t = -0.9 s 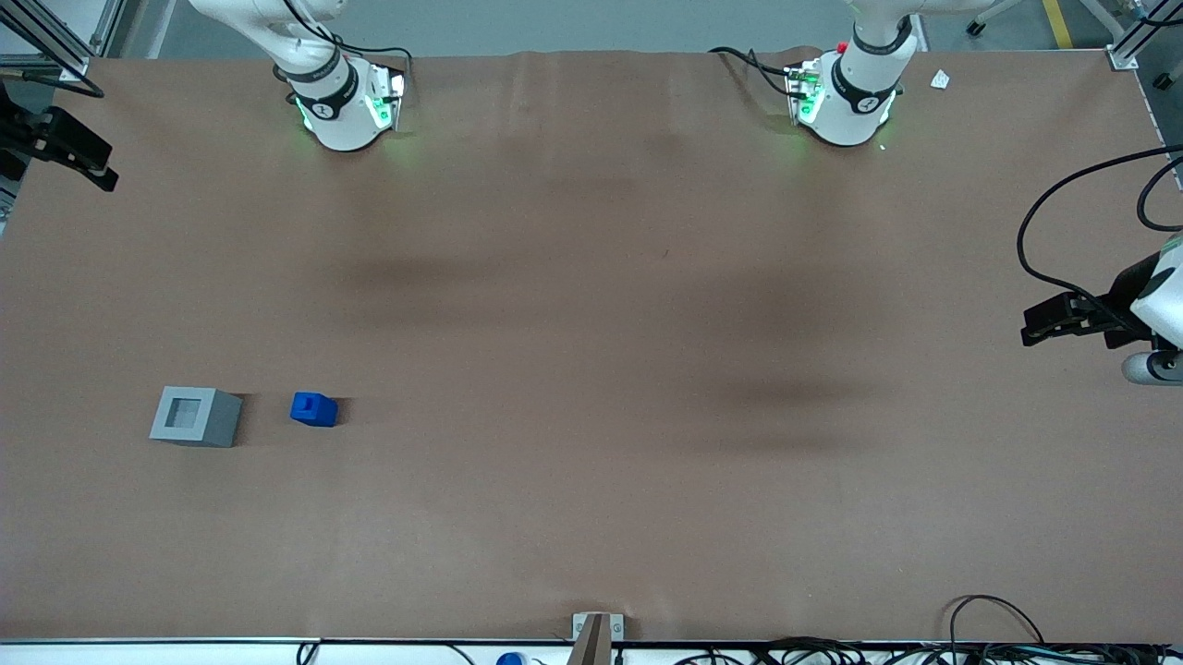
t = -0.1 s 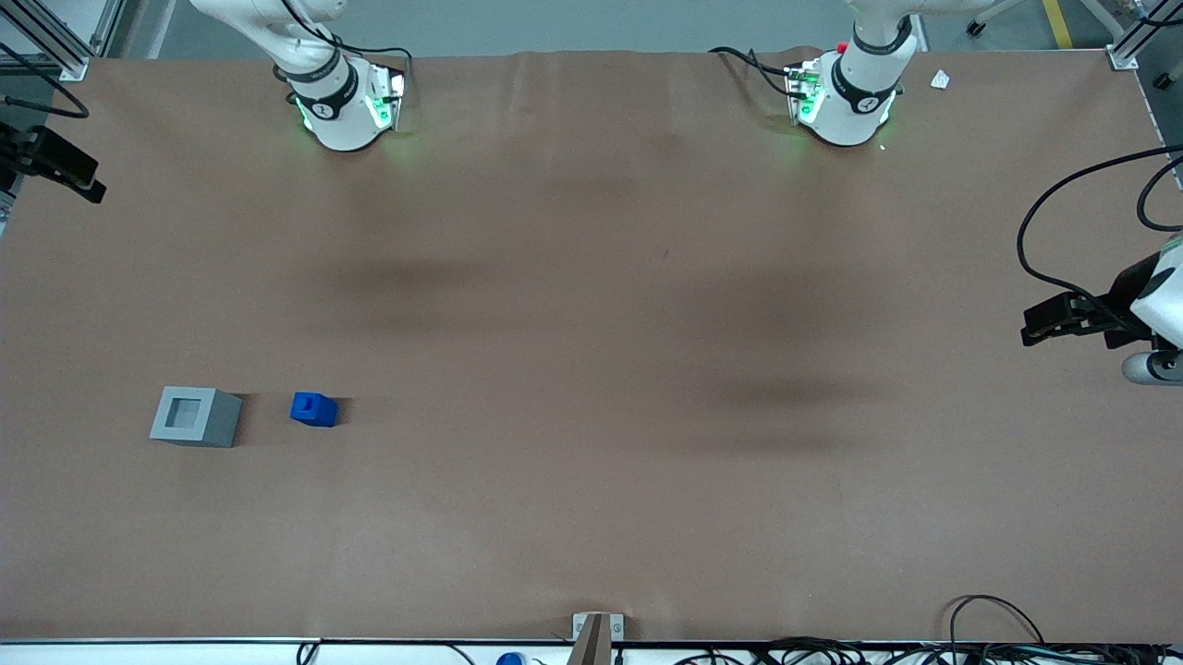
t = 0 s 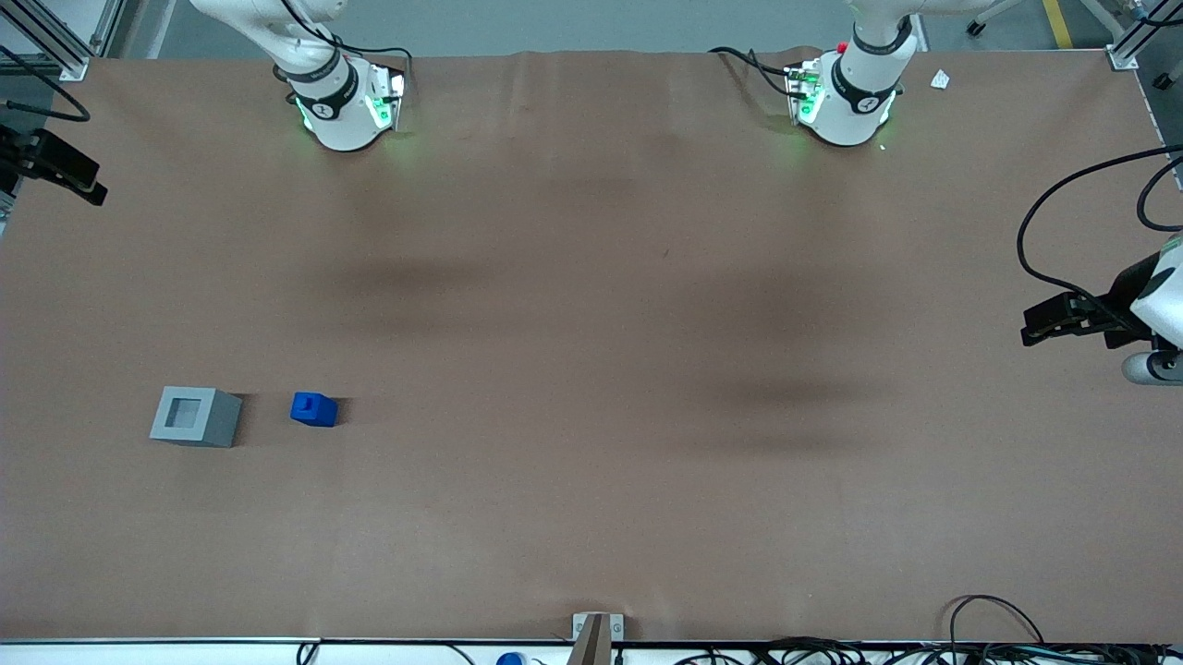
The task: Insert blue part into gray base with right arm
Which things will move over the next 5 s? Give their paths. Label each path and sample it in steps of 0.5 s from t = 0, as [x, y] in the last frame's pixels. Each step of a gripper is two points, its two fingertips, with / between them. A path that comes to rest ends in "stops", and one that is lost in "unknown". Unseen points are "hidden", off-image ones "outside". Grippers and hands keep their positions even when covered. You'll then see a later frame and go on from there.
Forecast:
blue block part: [314, 408] [314, 408] [314, 408] [314, 408] [314, 408] [314, 408] [314, 408] [286, 405] [229, 399] [171, 392] [174, 402]
gripper: [22, 188]/[103, 199] [84, 244]/[156, 253] [158, 348]/[218, 355] [246, 388]/[300, 389] [273, 404]/[323, 405] [285, 403]/[326, 405] [296, 404]/[322, 406] [273, 402]/[300, 404] [173, 383]/[202, 383] [140, 387]/[167, 386] [150, 398]/[176, 398]

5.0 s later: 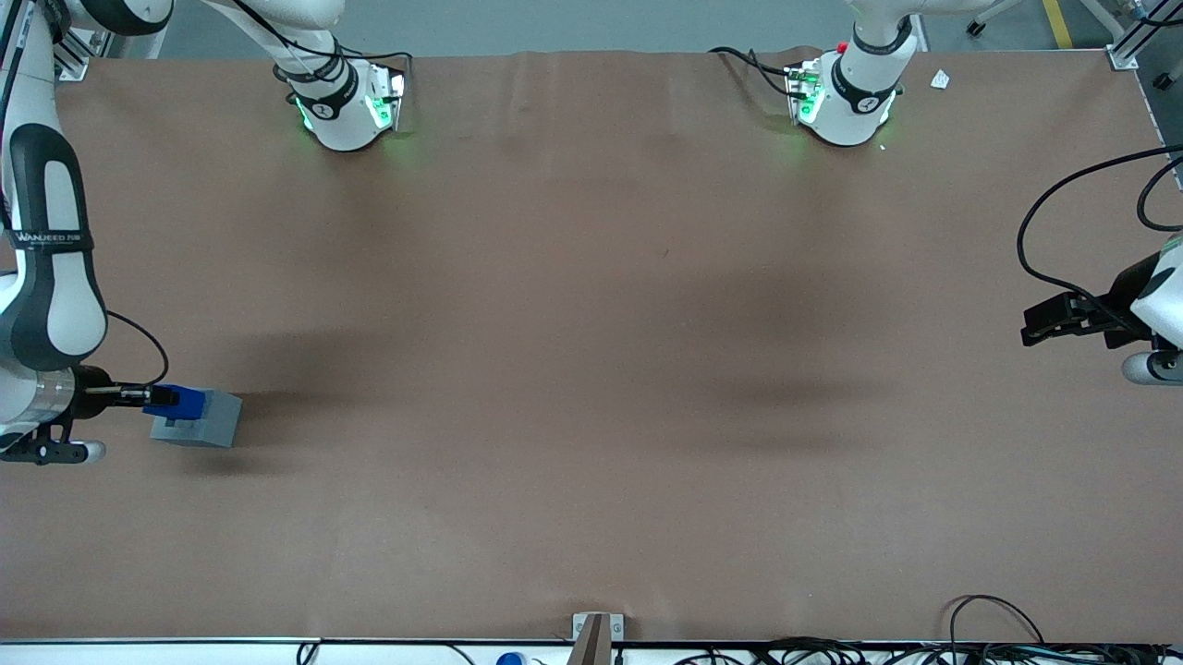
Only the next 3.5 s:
gripper: [150, 398]/[176, 398] [146, 402]/[172, 403] [145, 407]/[171, 408] [130, 407]/[176, 409] [90, 397]/[144, 399] [17, 284]/[88, 280] [62, 186]/[141, 186] [94, 197]/[168, 199]

